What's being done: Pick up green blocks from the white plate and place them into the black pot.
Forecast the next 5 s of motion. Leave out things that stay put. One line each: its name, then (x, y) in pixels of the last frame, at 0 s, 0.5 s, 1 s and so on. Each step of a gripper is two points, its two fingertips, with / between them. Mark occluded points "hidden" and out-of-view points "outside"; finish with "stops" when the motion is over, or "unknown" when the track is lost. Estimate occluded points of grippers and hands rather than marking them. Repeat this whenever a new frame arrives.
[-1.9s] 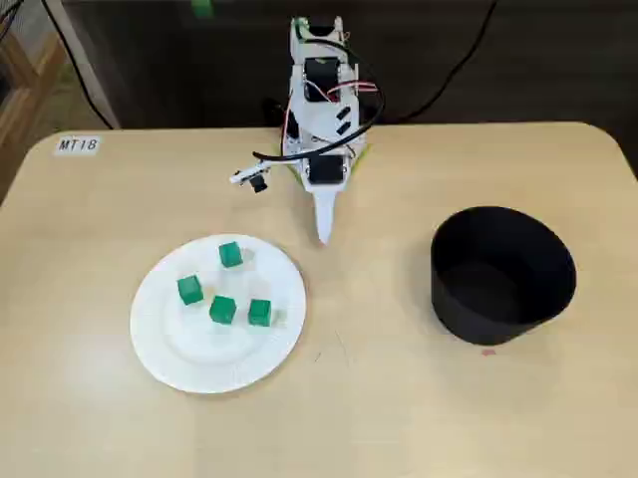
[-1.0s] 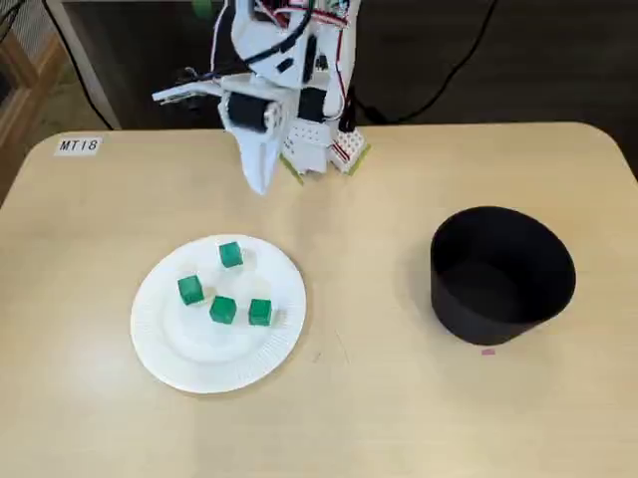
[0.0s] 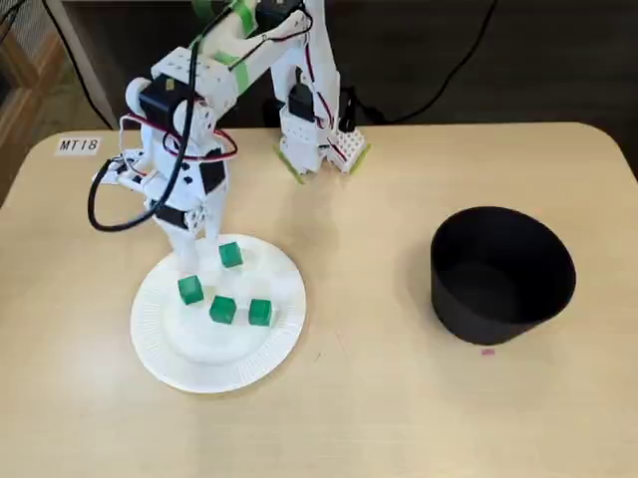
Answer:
green block: (223, 310) (223, 310) (223, 310) (224, 309) (203, 300) (360, 221) (492, 199) (499, 231) (491, 253) (486, 276) (486, 276)
gripper: (209, 245)/(194, 264) (226, 269)/(209, 302) (232, 285)/(218, 318) (230, 299)/(219, 325) (218, 305)/(212, 318) (310, 213)/(307, 217) (493, 202)/(502, 204) (499, 238)/(510, 240) (478, 243)/(490, 246) (300, 237)/(300, 237) (238, 222)/(238, 222)

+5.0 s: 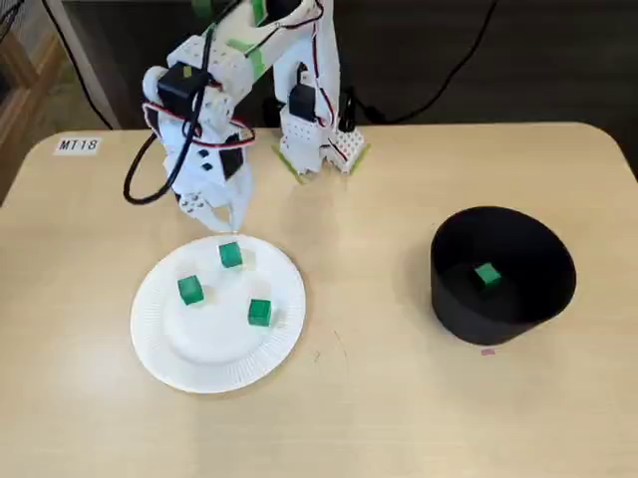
green block: (190, 290) (190, 290) (190, 290) (192, 288) (184, 298) (440, 219) (531, 207) (516, 242) (479, 272) (468, 279) (468, 279)
gripper: (238, 222)/(238, 222) (234, 238)/(196, 256) (224, 254)/(180, 281) (208, 271)/(188, 283) (195, 287)/(182, 296) (379, 243)/(379, 249) (540, 205)/(554, 205) (508, 250)/(519, 251) (480, 262)/(517, 274) (318, 236)/(318, 236) (271, 208)/(271, 208)

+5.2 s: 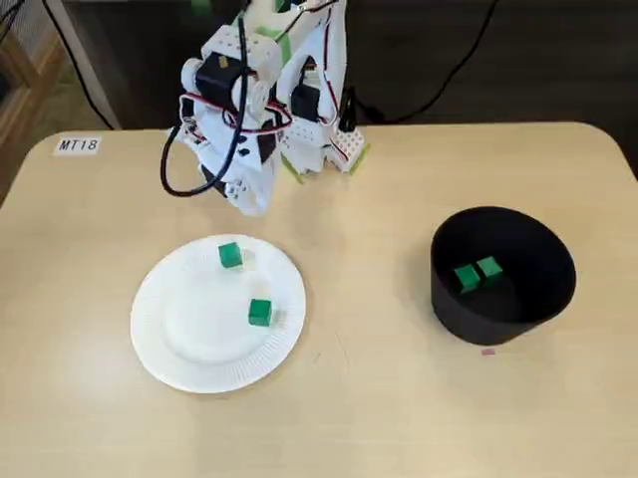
green block: (230, 255) (230, 255) (232, 255) (234, 255) (220, 273) (342, 240) (515, 192) (498, 246) (459, 298) (455, 296) (454, 295)
gripper: (260, 208)/(260, 208) (259, 205)/(244, 213) (254, 225)/(214, 249) (247, 238)/(220, 254) (237, 254)/(224, 261) (295, 290)/(289, 296) (519, 202)/(531, 197) (499, 251)/(510, 250) (465, 256)/(495, 261) (329, 248)/(329, 248) (292, 272)/(292, 272)

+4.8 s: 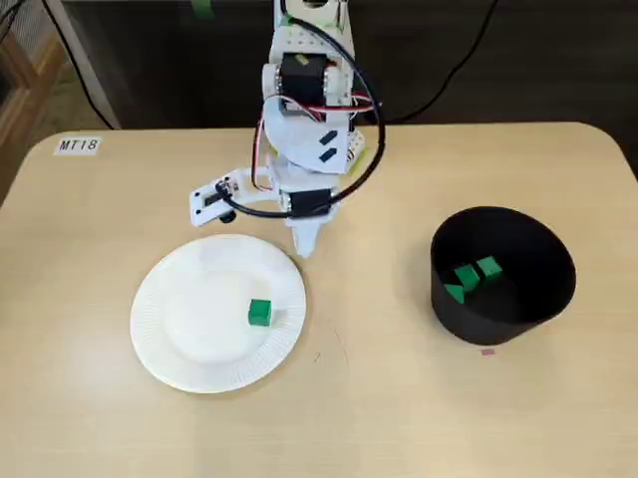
green block: (260, 313) (260, 313) (260, 313) (260, 313) (258, 310) (327, 303) (469, 248) (512, 235) (502, 276) (498, 287) (498, 287)
gripper: (301, 258)/(301, 258) (282, 279)/(282, 280) (266, 275)/(260, 321) (262, 288)/(257, 330) (255, 305)/(253, 318) (274, 315)/(275, 328) (483, 250)/(495, 248) (509, 251)/(524, 249) (514, 235)/(589, 219) (394, 198)/(394, 198) (351, 177)/(351, 177)

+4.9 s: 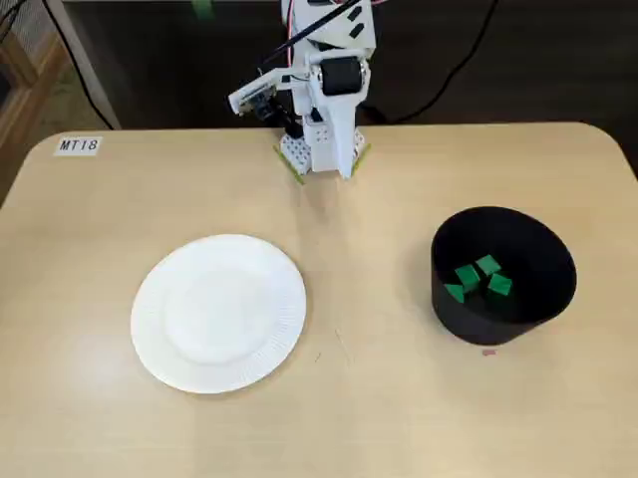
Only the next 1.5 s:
gripper: (348, 175)/(348, 175) (348, 222)/(348, 222) (327, 243)/(327, 243) (328, 243)/(328, 243)

